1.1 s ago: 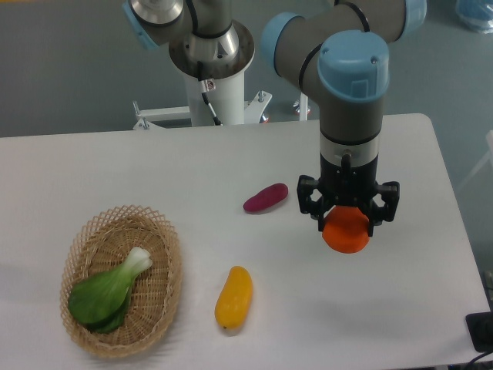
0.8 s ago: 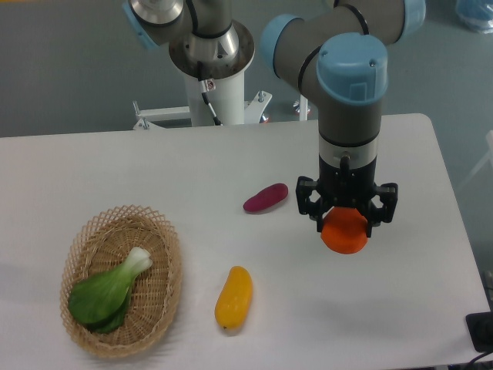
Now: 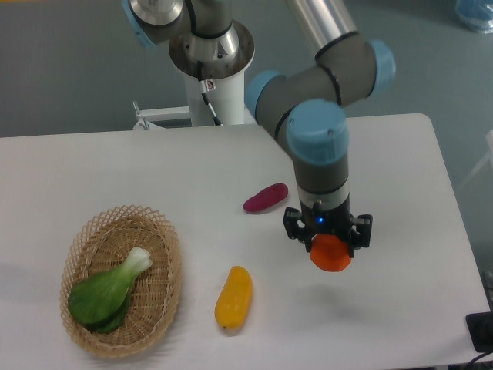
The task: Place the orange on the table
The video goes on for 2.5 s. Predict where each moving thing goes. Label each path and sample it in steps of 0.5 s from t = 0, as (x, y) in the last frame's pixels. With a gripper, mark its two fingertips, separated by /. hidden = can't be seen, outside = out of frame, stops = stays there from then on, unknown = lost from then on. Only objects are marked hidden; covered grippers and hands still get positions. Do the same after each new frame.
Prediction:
orange: (330, 251) (307, 270) (279, 260) (277, 260) stops
gripper: (350, 253)/(311, 248) (320, 271)/(285, 269) (295, 260)/(262, 256) (296, 260)/(257, 255) (313, 267)/(269, 263) (351, 252)/(300, 248)

